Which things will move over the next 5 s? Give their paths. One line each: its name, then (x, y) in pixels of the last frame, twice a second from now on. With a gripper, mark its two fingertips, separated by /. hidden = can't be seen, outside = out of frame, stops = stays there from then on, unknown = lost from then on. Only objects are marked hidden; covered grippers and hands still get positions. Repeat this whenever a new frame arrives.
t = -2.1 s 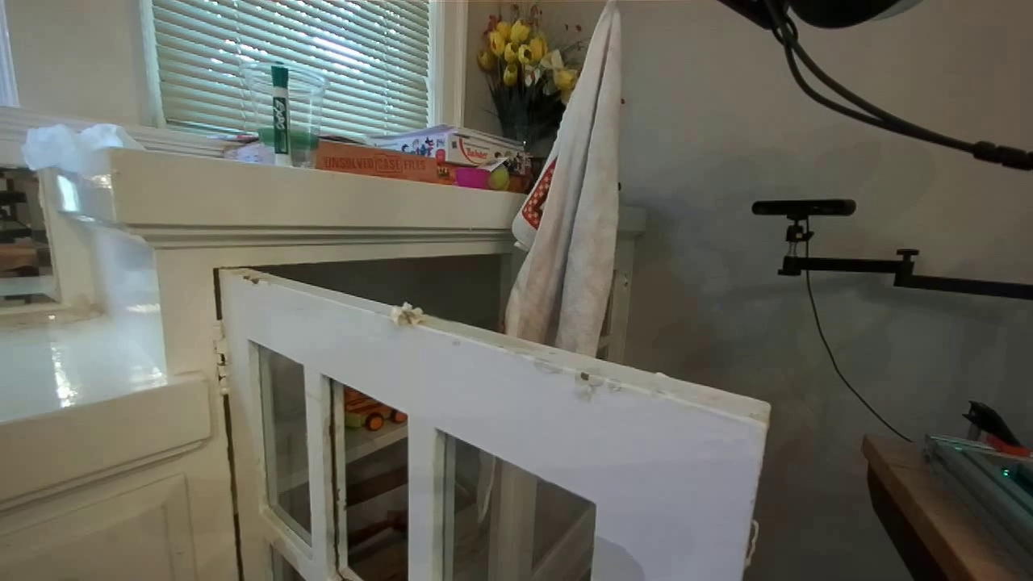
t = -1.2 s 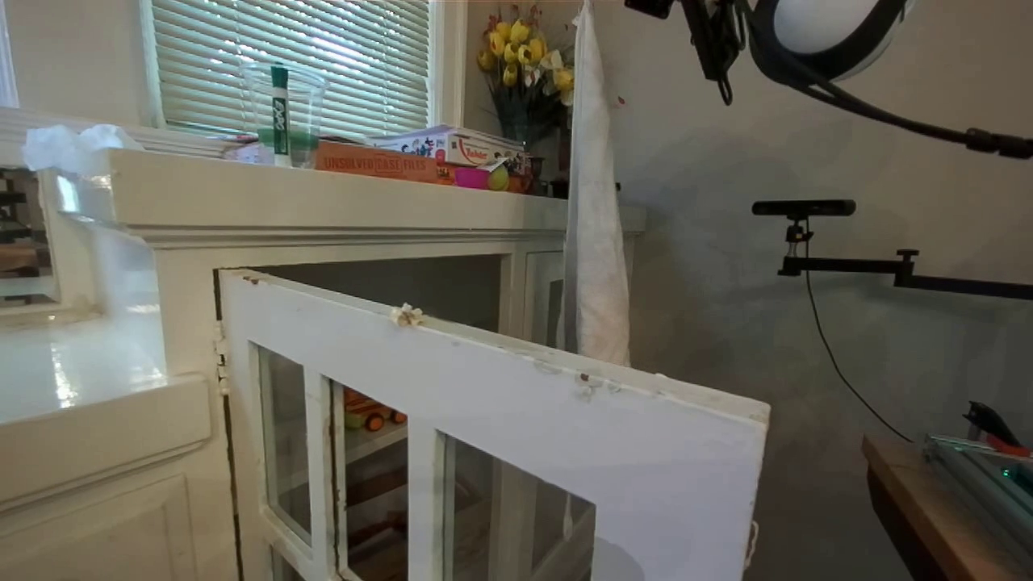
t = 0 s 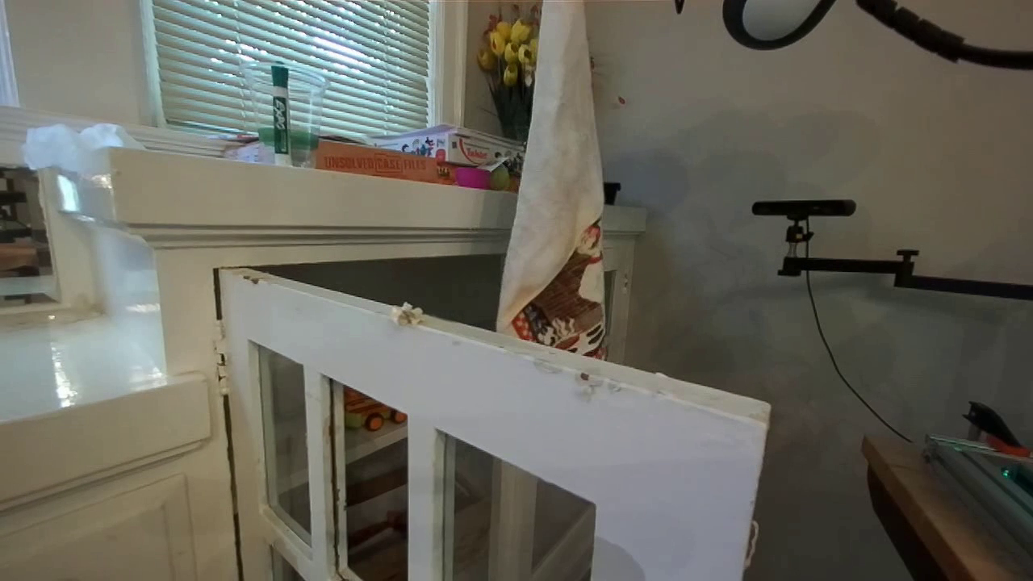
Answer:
white printed dish towel: (555, 218) (544, 210) (506, 191) (513, 168) (506, 143) (509, 130) (523, 138) (486, 159) (500, 176) (506, 190) (511, 190)

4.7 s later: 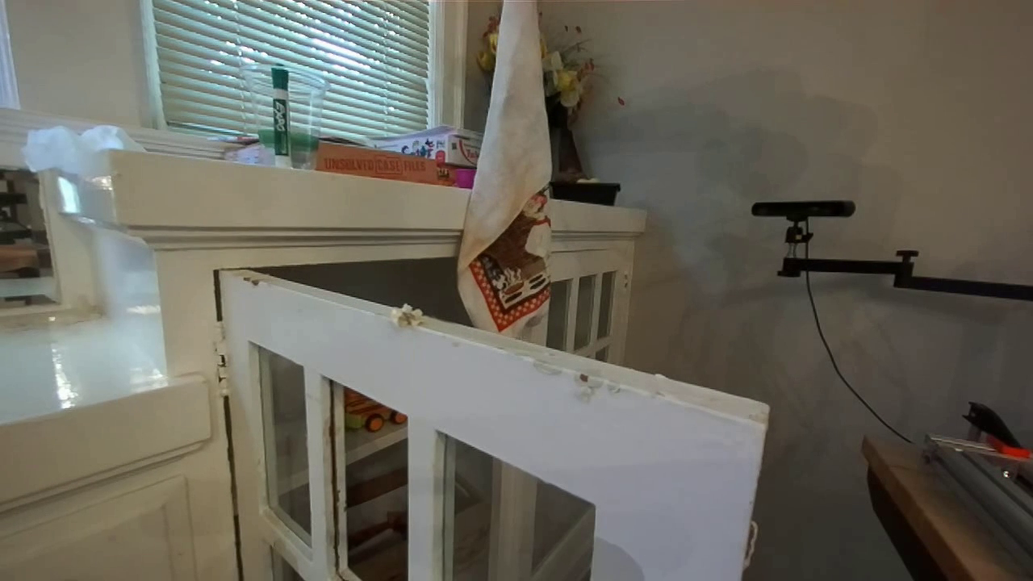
white printed dish towel: (508, 190) (513, 191) (512, 197) (519, 203) (526, 210) (527, 210) (528, 210) (535, 210) (539, 203) (543, 195) (540, 185)

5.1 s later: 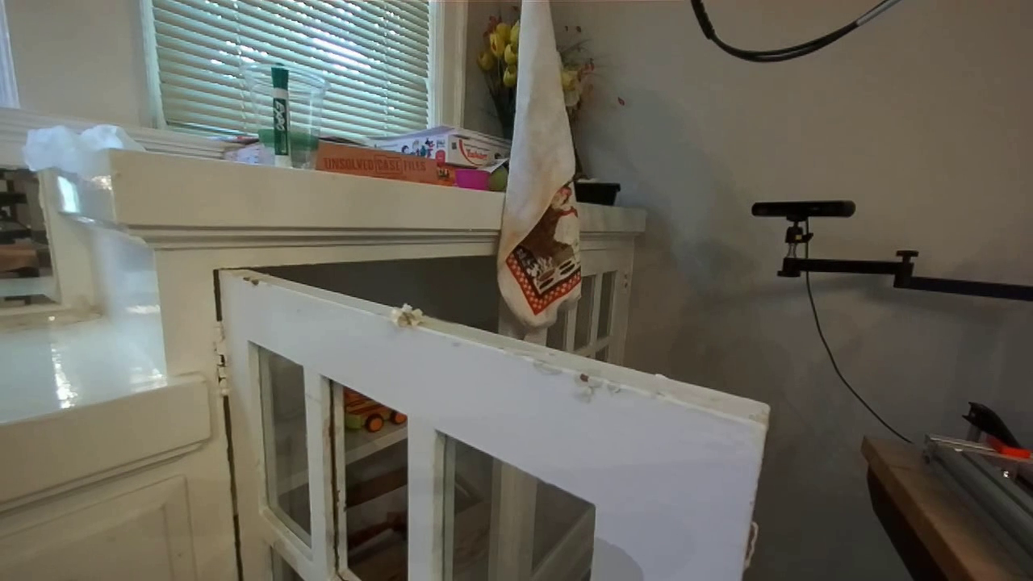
white printed dish towel: (539, 184) (518, 175) (503, 177) (489, 181) (475, 184) (474, 195) (471, 208) (472, 215) (465, 190) (452, 159) (448, 125)
black robot gripper: outside outside outside outside outside outside (396, 14)/(402, 18) (397, 37)/(403, 40) outside outside outside

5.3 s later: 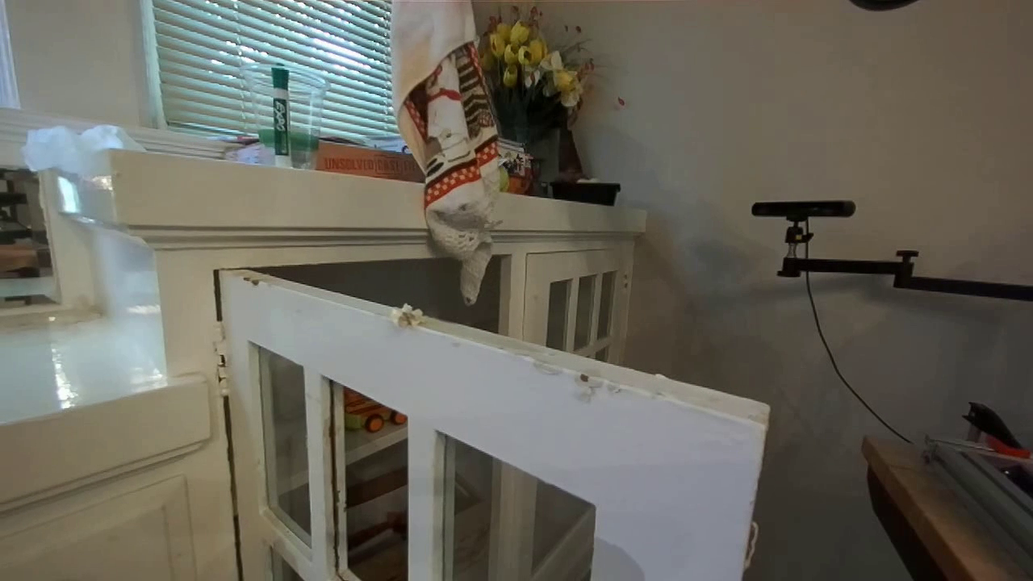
white printed dish towel: (446, 106) (446, 89) (447, 72) (450, 58) (461, 49) (471, 45) (511, 71) (539, 99) (514, 130) (508, 163) (490, 169)

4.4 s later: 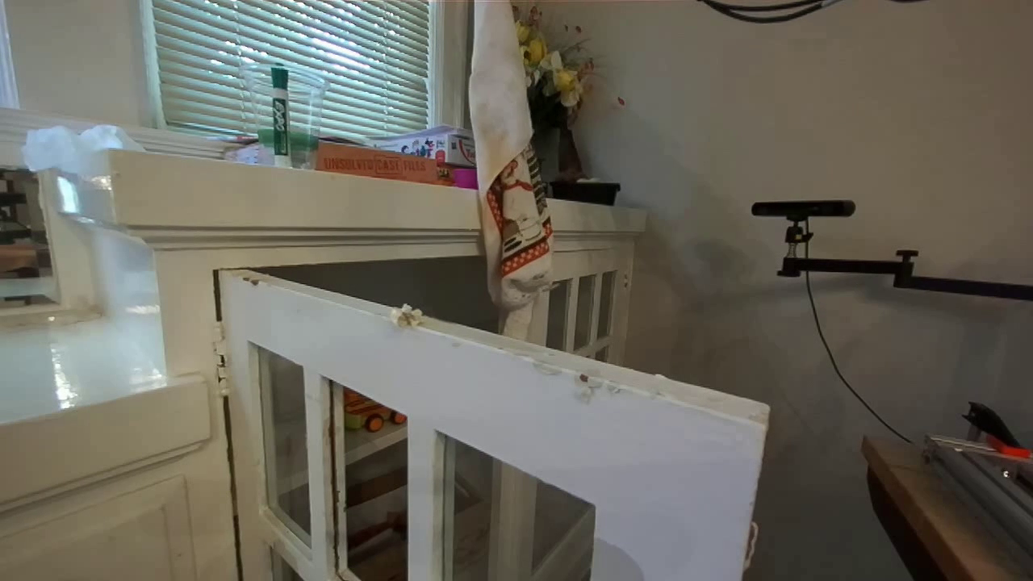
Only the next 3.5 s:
white printed dish towel: (512, 161) (494, 168) (476, 174) (459, 191) hidden hidden hidden hidden

